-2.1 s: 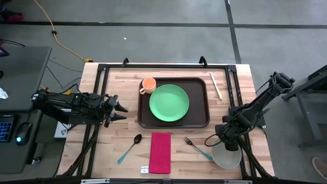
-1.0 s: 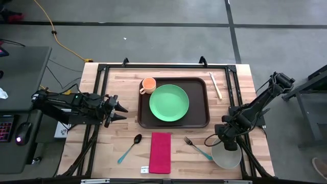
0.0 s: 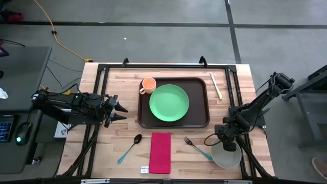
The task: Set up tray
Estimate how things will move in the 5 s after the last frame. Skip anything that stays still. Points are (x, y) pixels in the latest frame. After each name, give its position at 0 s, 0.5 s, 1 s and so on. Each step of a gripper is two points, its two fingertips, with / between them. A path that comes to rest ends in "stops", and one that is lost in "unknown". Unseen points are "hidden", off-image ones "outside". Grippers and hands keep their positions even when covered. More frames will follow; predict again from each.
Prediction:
grey bowl: (226, 154) (223, 152) (220, 149) (209, 138) (195, 124) (184, 113) (173, 101) (170, 98) stops
robot's right gripper: (224, 140)/(224, 140) (227, 139)/(227, 139) (223, 136)/(223, 136) (213, 127)/(213, 127) (203, 116)/(203, 116) (188, 104)/(188, 104) (181, 92)/(181, 92) (177, 86)/(177, 86) (175, 86)/(175, 86) (176, 88)/(176, 88) (177, 90)/(177, 90)

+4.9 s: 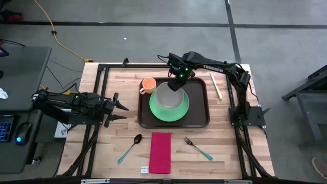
grey bowl: (170, 96) (169, 97) (169, 98) (168, 97) (168, 98) (170, 103) stops
robot's right gripper: (177, 89)/(177, 89) (177, 90)/(177, 90) (176, 90)/(176, 90) (175, 89)/(175, 89) (176, 90)/(176, 90) (176, 95)/(176, 95) stops

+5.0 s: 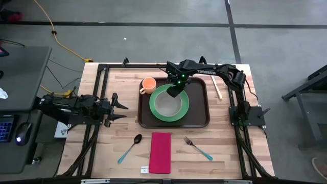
robot's right gripper: (175, 95)/(176, 94) (176, 92)/(177, 91) (175, 92)/(177, 91) (174, 93)/(176, 91) (173, 93)/(175, 92) (174, 92)/(175, 91) (172, 90)/(174, 88) (176, 88)/(178, 86) (177, 100)/(179, 98) (178, 113)/(180, 111) (176, 128)/(178, 125)

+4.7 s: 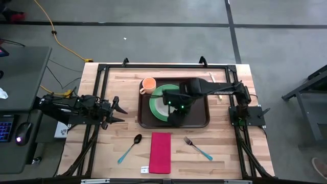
robot's right gripper: (179, 118)/(180, 116) (173, 136)/(174, 134) (168, 145)/(170, 143) (168, 149)/(170, 148) (168, 146)/(170, 144) (170, 147)/(172, 146) (169, 145)/(171, 144) (166, 144)/(169, 144) (168, 145)/(169, 144) stops

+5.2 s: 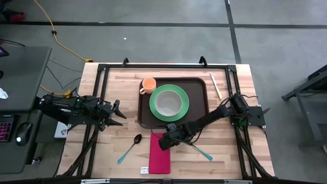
red folded napkin: (159, 153) (160, 152) (161, 151) (165, 149) (171, 146) stops
robot's right gripper: (169, 144)/(169, 144) (167, 142)/(167, 142) (168, 141)/(168, 141) (171, 139)/(171, 139) (173, 135)/(173, 135) (174, 135)/(174, 135) (173, 140)/(175, 138) (173, 137)/(177, 134) (175, 140)/(179, 137) (174, 139)/(178, 136) (177, 141)/(178, 141)

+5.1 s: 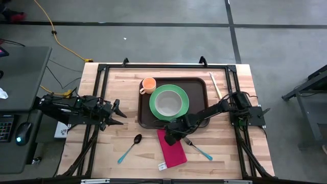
red folded napkin: (171, 146) (171, 146) (172, 145) (175, 140) (178, 133) (185, 120) (190, 107) (191, 101) (194, 100) (196, 100) (192, 101)
robot's left gripper: (126, 118)/(122, 124) (126, 118)/(122, 124) (126, 118)/(122, 124) (126, 117)/(123, 124) (126, 116)/(123, 123) (127, 115)/(124, 122) (127, 115)/(124, 122) (127, 114)/(124, 121) (127, 113)/(125, 120) stops
robot's right gripper: (178, 141)/(178, 141) (177, 141)/(177, 141) (176, 137)/(176, 137) (177, 133)/(177, 133) (181, 128)/(181, 128) (187, 117)/(187, 117) (192, 103)/(192, 103) (194, 96)/(194, 96) (196, 95)/(196, 95) (198, 96)/(198, 96) (193, 99)/(193, 99)

